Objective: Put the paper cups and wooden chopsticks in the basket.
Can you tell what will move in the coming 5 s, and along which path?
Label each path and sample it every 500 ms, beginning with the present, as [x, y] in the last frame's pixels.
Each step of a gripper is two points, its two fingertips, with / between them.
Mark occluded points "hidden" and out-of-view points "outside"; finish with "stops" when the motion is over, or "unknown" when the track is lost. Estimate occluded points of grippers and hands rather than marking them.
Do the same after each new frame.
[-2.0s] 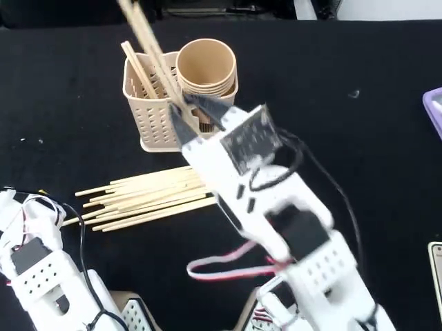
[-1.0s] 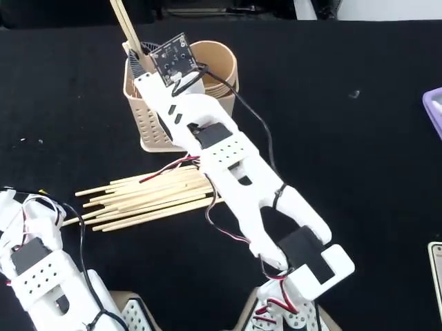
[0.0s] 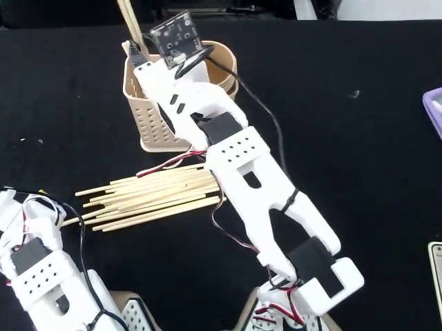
wooden chopstick pair: [142, 47] [173, 81] [177, 81] stops
wooden chopstick pair: [163, 214] [163, 214] [163, 214] [163, 214] [163, 214] [169, 237] [160, 196] [131, 107] [126, 51] [128, 54] [145, 64]
right gripper: [131, 41]/[142, 35] [136, 46]/[147, 41] [152, 112]/[167, 105] [171, 215]/[174, 199] [163, 222]/[165, 209] [173, 234]/[173, 230] [182, 205]/[183, 199] [141, 118]/[148, 111] [119, 51]/[128, 44] [122, 56]/[131, 51] [135, 90]/[145, 84]

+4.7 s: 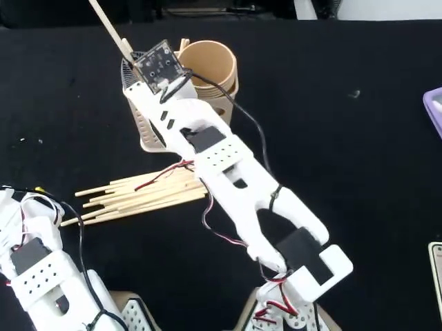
wooden chopstick pair: [128, 55] [156, 70] [172, 79] stops
wooden chopstick pair: [159, 191] [159, 191] [159, 191] [159, 191] [160, 189] [161, 188] [162, 186] [153, 194] [149, 195] [154, 194] [159, 193]
wooden chopstick pair: [173, 194] [173, 194] [173, 194] [173, 194] [176, 199] [180, 205] [184, 210] [185, 211] [185, 212] [189, 211] [194, 210]
wooden chopstick bundle: [148, 203] [148, 203] [148, 203] [148, 203] [157, 210] [165, 216] [173, 222] [173, 222] [173, 222] [174, 224] [176, 226]
right gripper: [124, 59]/[132, 53] [142, 110]/[153, 104] [157, 159]/[168, 150] [168, 203]/[173, 188] [177, 204]/[182, 191] [187, 205]/[191, 194] [196, 206]/[200, 197] [187, 215]/[191, 203] [174, 221]/[177, 210] [180, 215]/[182, 205] [190, 207]/[193, 198]

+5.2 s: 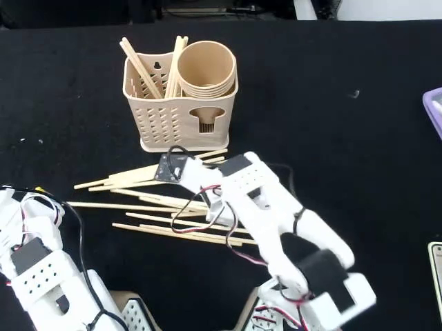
wooden chopstick pair: [163, 193] [162, 193] [160, 196] [159, 197] [159, 197] [158, 200] [157, 201] [157, 200] [162, 197] [160, 178] [173, 178]
wooden chopstick pair: [202, 210] [211, 213] [228, 215] [228, 215] [218, 217] [208, 220] [204, 218] [224, 219] stops
right gripper: [197, 205]/[200, 197] [188, 208]/[192, 196] [178, 213]/[181, 205] [171, 221]/[174, 209] [167, 224]/[169, 213] [166, 223]/[168, 214] [164, 220]/[167, 208] [180, 214]/[183, 200] [177, 213]/[180, 205] [173, 186]/[175, 179] [194, 192]/[198, 184]

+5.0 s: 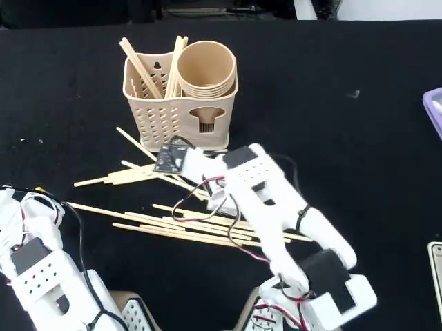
wooden chopstick pair: [173, 178] [168, 182] [168, 182] [168, 182] [168, 182] [171, 187] [174, 189] [175, 188] [163, 171] [142, 145] [122, 118]
wooden chopstick pair: [228, 219] [228, 219] [228, 219] [238, 220] stops
right gripper: [194, 192]/[198, 184] [198, 197]/[203, 185] [184, 190]/[191, 177] [157, 186]/[165, 172] [155, 179]/[161, 168] [161, 185]/[166, 176] [171, 193]/[176, 182] [163, 185]/[170, 173] [161, 174]/[167, 162] [162, 161]/[168, 151] [163, 147]/[168, 140]

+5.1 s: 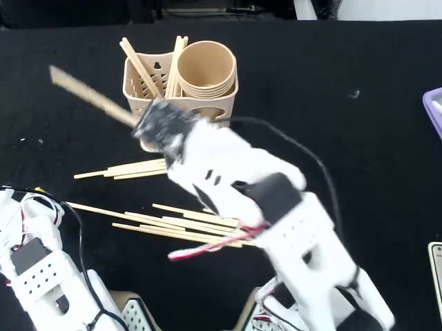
wooden chopstick pair: [117, 112] [126, 71] [129, 53] [135, 60] [143, 80] stops
wooden chopstick pair: [238, 220] [238, 220] [238, 220] [238, 220] [238, 220] [238, 220] [238, 220] [238, 220] [238, 217] [238, 213] [239, 210]
right gripper: [164, 145]/[168, 138] [128, 70]/[136, 64] [116, 45]/[125, 39] [131, 58]/[141, 53] [155, 84]/[171, 77] [235, 201]/[243, 190] [253, 226]/[257, 211] [244, 229]/[248, 214] [243, 223]/[246, 211] [242, 218]/[244, 209] [241, 215]/[244, 207]

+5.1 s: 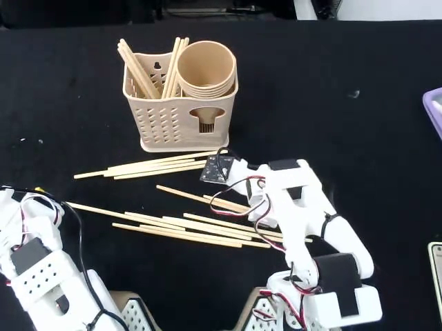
wooden chopstick pair: [240, 209] [175, 152] [110, 94] [123, 56] [138, 40] [133, 47] [140, 93] stops
right gripper: [241, 214]/[244, 206] [197, 171]/[201, 163] [153, 128]/[159, 121] [123, 61]/[132, 55] [128, 34]/[138, 30] [128, 50]/[139, 46] [150, 62]/[171, 52] [172, 144]/[184, 132] [194, 226]/[198, 212] [205, 214]/[209, 203] [216, 202]/[220, 194]

